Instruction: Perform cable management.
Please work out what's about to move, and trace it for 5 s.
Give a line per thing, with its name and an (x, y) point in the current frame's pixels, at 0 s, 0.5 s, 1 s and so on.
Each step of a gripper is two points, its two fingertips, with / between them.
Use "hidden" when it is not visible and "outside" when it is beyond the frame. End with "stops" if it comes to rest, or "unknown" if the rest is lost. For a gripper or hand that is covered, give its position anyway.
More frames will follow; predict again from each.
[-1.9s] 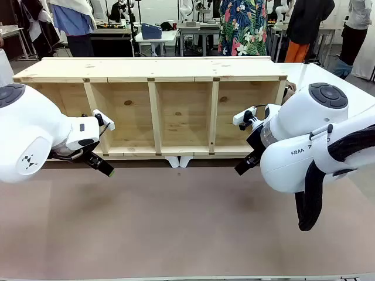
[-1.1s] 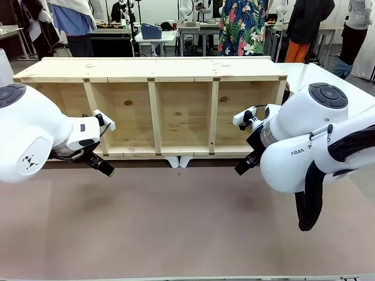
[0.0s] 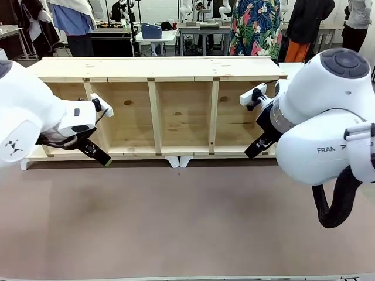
robot's left gripper: (110, 164)/(91, 149) (87, 142)/(64, 126) (56, 120)/(27, 105) (21, 110)/outside (14, 120)/outside stops
robot's right gripper: (273, 140)/(251, 156) (291, 122)/(264, 138) (314, 104)/(282, 119) (334, 107)/(297, 120) (339, 102)/(300, 116) stops

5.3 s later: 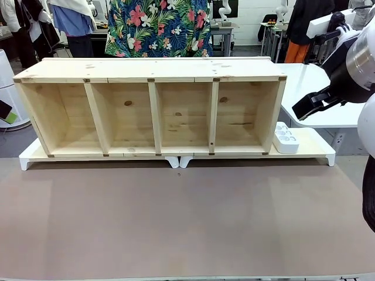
black power cable with plug: hidden hidden hidden hidden hidden (131, 168) (129, 176) (127, 183) (124, 189) (122, 193) (121, 193)

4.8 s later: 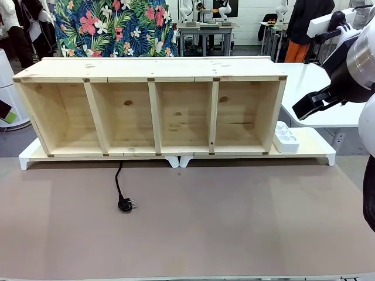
robot's right gripper: (339, 102)/(300, 116) (339, 102)/(300, 116) (337, 102)/(299, 116) (304, 104)/(269, 120) (267, 112)/(234, 124) (221, 127)/(189, 136) (201, 141)/(169, 147) (177, 153)/(146, 158) (163, 164)/(132, 169) (157, 167)/(125, 173) (158, 167)/(126, 172)

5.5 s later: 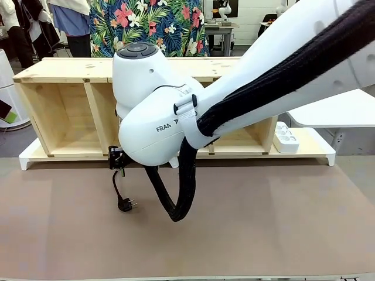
robot's right gripper: (154, 169)/(123, 175) (129, 184)/(98, 191) (128, 191)/(98, 201) (129, 192)/(101, 204) (132, 194)/(105, 205) (129, 195)/(109, 203) (130, 197)/(113, 204) (128, 201)/(123, 203) stops

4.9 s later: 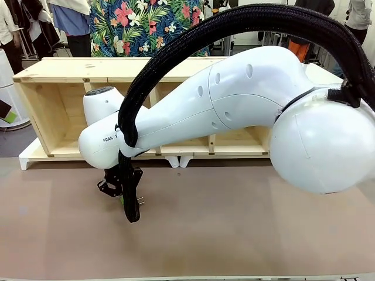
black power cable with plug: (127, 192) (127, 192) (127, 192) (130, 196) (133, 200) (139, 207) (149, 216) hidden hidden hidden hidden
robot's right gripper: (128, 201)/(124, 203) (128, 201)/(124, 203) (128, 201)/(124, 202) (127, 204)/(123, 206) (132, 211)/(127, 213) (146, 224)/(141, 227) (160, 235)/(155, 237) (181, 250)/(176, 252) (187, 256)/(182, 258) (188, 254)/(183, 256) (190, 261)/(184, 263)

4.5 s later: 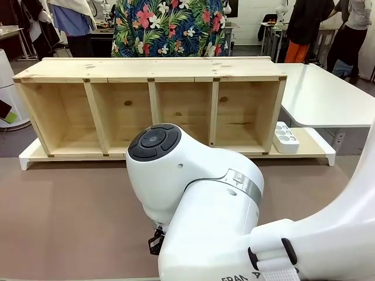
black power cable with plug: hidden hidden hidden (221, 217) (247, 196) (262, 177) (267, 160) (263, 149) (261, 146) stops
robot's right gripper: (188, 254)/(183, 256) (190, 261)/(184, 263) (217, 262)/(211, 264) (261, 250)/(255, 252) (294, 231)/(286, 233) (322, 202)/(313, 203) (334, 174)/(327, 174) (331, 153)/(324, 154) (331, 150)/(324, 150) stops

